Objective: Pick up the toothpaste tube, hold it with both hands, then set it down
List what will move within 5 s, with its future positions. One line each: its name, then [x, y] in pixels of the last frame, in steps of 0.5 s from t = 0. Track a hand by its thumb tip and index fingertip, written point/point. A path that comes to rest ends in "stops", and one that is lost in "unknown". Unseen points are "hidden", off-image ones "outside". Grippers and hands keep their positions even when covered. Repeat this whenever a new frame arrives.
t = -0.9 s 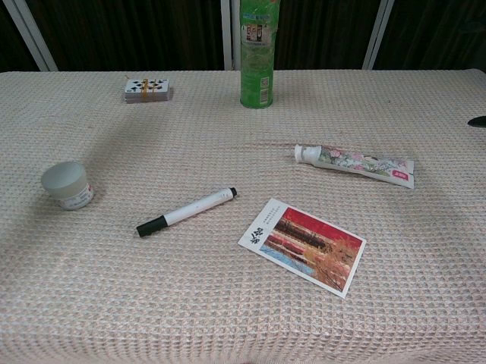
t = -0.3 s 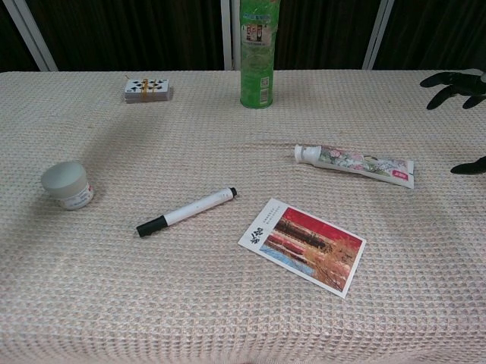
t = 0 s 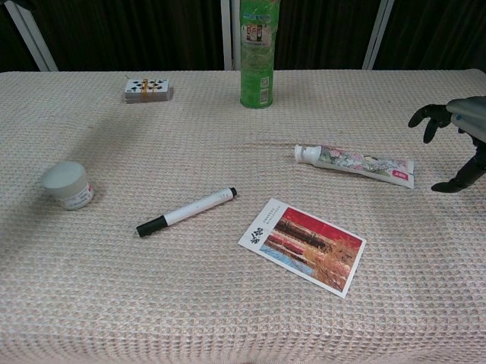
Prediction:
floral toothpaste tube: [355, 164] [355, 164] [355, 164] [355, 163] [351, 155] [331, 119] [298, 88] [265, 86] [246, 87] [232, 95] [228, 98]
left robot hand: outside outside outside outside outside outside [80, 0]/[126, 9] [168, 0]/[190, 30] [201, 0]/[230, 29] [228, 0]/[250, 26] [239, 0]/[258, 12]
right robot hand: [432, 188]/[409, 126] [384, 183]/[376, 145] [377, 181]/[374, 156] [375, 179]/[375, 156] [369, 169]/[372, 149] [350, 138]/[357, 118] [319, 115]/[327, 94] [288, 115]/[296, 94] [270, 115]/[277, 95] [257, 118]/[265, 99] [254, 117]/[263, 99]

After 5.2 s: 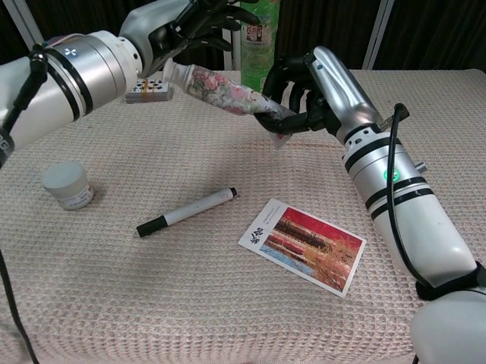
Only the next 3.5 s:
floral toothpaste tube: [229, 97] [235, 82] [233, 79] [238, 84] [243, 79] [315, 91] [374, 163] [380, 181]
left robot hand: [237, 0]/[260, 2] [217, 0]/[253, 2] [213, 0]/[250, 3] [232, 0]/[257, 2] [222, 0]/[240, 0] outside outside outside
right robot hand: [254, 115]/[265, 99] [258, 104]/[270, 89] [254, 102]/[269, 87] [251, 108]/[267, 93] [254, 105]/[272, 93] [328, 107]/[338, 87] [388, 162]/[370, 128] outside

